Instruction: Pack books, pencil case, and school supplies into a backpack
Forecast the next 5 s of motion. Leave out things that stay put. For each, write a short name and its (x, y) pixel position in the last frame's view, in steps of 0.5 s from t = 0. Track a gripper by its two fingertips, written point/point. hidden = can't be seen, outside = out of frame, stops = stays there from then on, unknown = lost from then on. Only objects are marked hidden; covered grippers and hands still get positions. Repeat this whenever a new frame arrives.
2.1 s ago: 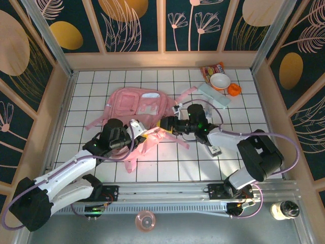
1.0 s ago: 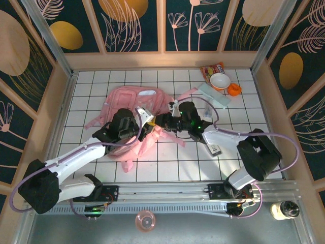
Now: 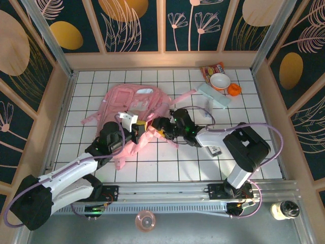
robot's left gripper: (146, 122)/(146, 122) (140, 120)/(140, 120) (139, 120)/(140, 120) (142, 112)/(154, 118) (148, 119)/(148, 119) (144, 115)/(144, 115) (141, 116)/(141, 116) (144, 115)/(145, 115) stops
robot's right gripper: (152, 125)/(158, 129) (155, 126)/(155, 126) (156, 126)/(156, 126) (159, 125)/(159, 125) (160, 124)/(160, 124) (158, 125)/(158, 125) (157, 127)/(157, 127) (162, 124)/(163, 124) (164, 134)/(169, 125) (146, 132)/(149, 120) (150, 132)/(150, 132)

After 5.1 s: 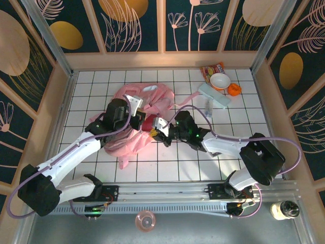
pink backpack: (138, 119) (141, 120) (143, 122) (145, 121) (146, 119) (147, 118) (147, 118) (147, 118) (147, 118) (146, 119) (143, 123)
robot's left gripper: (143, 112)/(144, 112) (132, 101)/(145, 108) (138, 120)/(146, 134) (140, 130)/(140, 130) (145, 128)/(145, 128) (147, 125)/(147, 125) (148, 123)/(148, 124) (148, 123)/(149, 124) (149, 123)/(149, 123) (146, 124)/(146, 124) (146, 131)/(146, 131)
robot's right gripper: (151, 134)/(151, 134) (155, 133)/(155, 133) (156, 132)/(156, 132) (160, 131)/(161, 126) (157, 135)/(161, 127) (156, 131)/(161, 124) (167, 138)/(172, 128) (160, 129)/(165, 121) (160, 123)/(162, 120) (171, 120)/(171, 120) (178, 118)/(178, 118)

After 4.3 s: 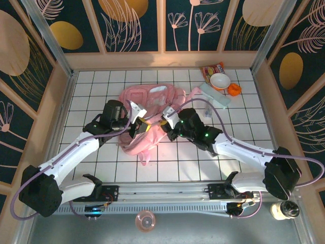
pink backpack: (147, 118) (144, 121) (141, 125) (140, 126) (139, 124) (139, 127) (140, 127) (140, 128) (141, 125) (144, 123) (146, 122)
robot's left gripper: (148, 123)/(148, 124) (146, 129)/(146, 129) (144, 123)/(149, 131) (140, 125)/(147, 143) (139, 131)/(141, 138) (135, 132)/(135, 132) (135, 132)/(135, 132) (136, 131)/(136, 131) (135, 127)/(135, 127) (130, 122)/(130, 122) (131, 121)/(131, 121)
robot's right gripper: (163, 122)/(163, 122) (178, 119)/(178, 119) (180, 112)/(186, 109) (174, 124)/(179, 117) (170, 127)/(173, 118) (168, 119)/(169, 110) (169, 123)/(169, 114) (167, 123)/(167, 120) (169, 119)/(169, 119) (169, 123)/(169, 123) (169, 128)/(169, 128)

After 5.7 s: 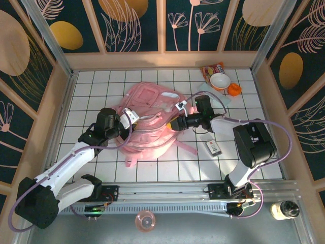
pink backpack: (148, 121) (148, 120) (146, 119) (147, 119) (148, 120) (149, 118) (146, 117) (140, 118) (138, 117) (143, 111) (148, 106)
robot's left gripper: (135, 121)/(135, 121) (136, 121)/(136, 121) (134, 119)/(134, 119) (137, 119)/(137, 119) (139, 121)/(139, 121) (137, 117)/(137, 117) (145, 114)/(145, 114) (143, 117)/(143, 117) (146, 111)/(147, 111) (152, 102)/(152, 102) (152, 85)/(152, 85)
robot's right gripper: (167, 125)/(169, 123) (171, 118)/(171, 118) (168, 120)/(168, 120) (169, 122)/(170, 121) (170, 121)/(170, 120) (164, 124)/(164, 124) (163, 125)/(163, 125) (163, 116)/(163, 116) (158, 120)/(158, 120) (153, 129)/(153, 129) (146, 124)/(146, 124)

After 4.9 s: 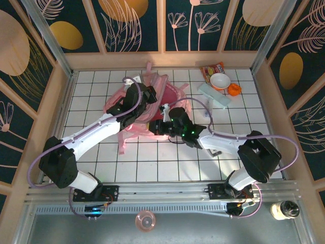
pink backpack: (148, 107) (149, 105) (149, 103) (145, 112) (145, 115) stops
light blue pencil case: (214, 96) (214, 96) (214, 96) (214, 96) (214, 96) (210, 96) (208, 96) (209, 96) (206, 92) (185, 99) (165, 107)
small clear stationery case: (209, 108) (209, 108) (209, 108) hidden (209, 108) (206, 110) (204, 111) (204, 111) (203, 112) (202, 112) hidden
robot's left gripper: (152, 88)/(152, 88) (151, 80)/(151, 80) (140, 79)/(140, 79) (135, 86)/(135, 86) (134, 90)/(134, 90) (134, 90)/(134, 90) (134, 91)/(134, 91) (134, 90)/(134, 90) (134, 91)/(134, 91) (136, 93)/(137, 93) (139, 93)/(139, 93)
robot's right gripper: (148, 125)/(148, 125) (135, 117)/(135, 117) (149, 115)/(157, 117) (199, 108)/(211, 109) (212, 106)/(226, 103) (210, 102)/(222, 101) (208, 96)/(222, 95) (203, 98)/(216, 96) (203, 97)/(212, 96) (185, 93)/(193, 92) (164, 108)/(170, 113)

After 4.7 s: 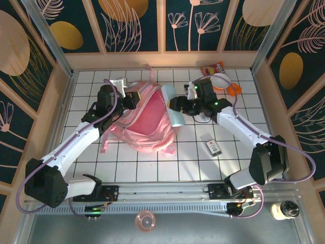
light blue pencil case: (173, 105) (160, 109) (139, 113) (130, 115) stops
small clear stationery case: (202, 112) hidden hidden (202, 112) (202, 112) (202, 111) (201, 110) (203, 109) (191, 106) (165, 111) (145, 120)
robot's right gripper: (170, 106)/(177, 107) (157, 106)/(163, 111) (147, 100)/(156, 109) (187, 99)/(201, 102) (201, 111)/(213, 109) (199, 109)/(206, 108) (197, 110)/(209, 109) (198, 111)/(207, 110) (192, 105)/(198, 105) (162, 106)/(168, 108) (158, 105)/(166, 108)

